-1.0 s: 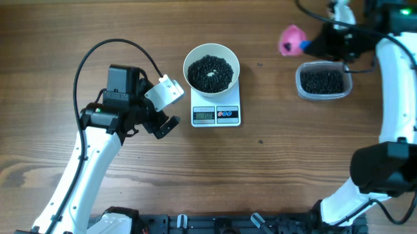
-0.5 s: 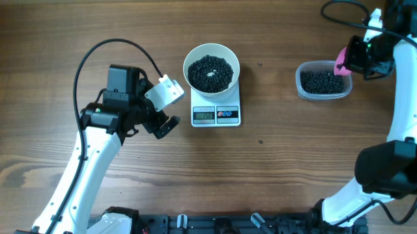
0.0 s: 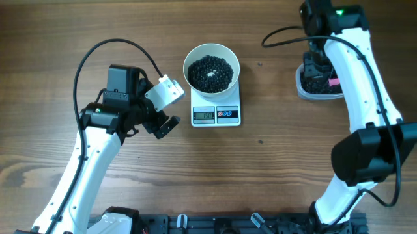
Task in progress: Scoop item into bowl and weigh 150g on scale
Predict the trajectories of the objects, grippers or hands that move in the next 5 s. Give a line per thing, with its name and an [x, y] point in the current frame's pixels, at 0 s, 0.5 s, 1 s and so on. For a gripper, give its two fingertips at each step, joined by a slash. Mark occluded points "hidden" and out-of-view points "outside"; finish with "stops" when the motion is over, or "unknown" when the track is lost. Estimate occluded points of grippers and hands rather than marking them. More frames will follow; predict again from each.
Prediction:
pink scoop with blue handle: [330, 79] [324, 72] [318, 85] [320, 87] stops
robot's right gripper: [330, 77]/[331, 77] [325, 71]/[326, 71] [315, 81]/[325, 92] [307, 83]/[332, 107] [340, 70]/[367, 100] [356, 64]/[384, 95] [352, 78]/[390, 89] [325, 112]/[357, 120] [318, 116]/[353, 122] stops

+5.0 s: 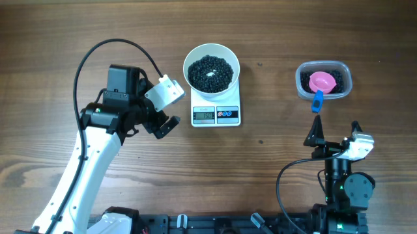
robot's left gripper: [159, 92]/[178, 119] [159, 93]/[178, 120] [158, 97]/[177, 124] [137, 95]/[167, 119] [123, 112]/[159, 126] [116, 115]/[153, 125] [115, 119]/[152, 127] [113, 123]/[149, 126] stops

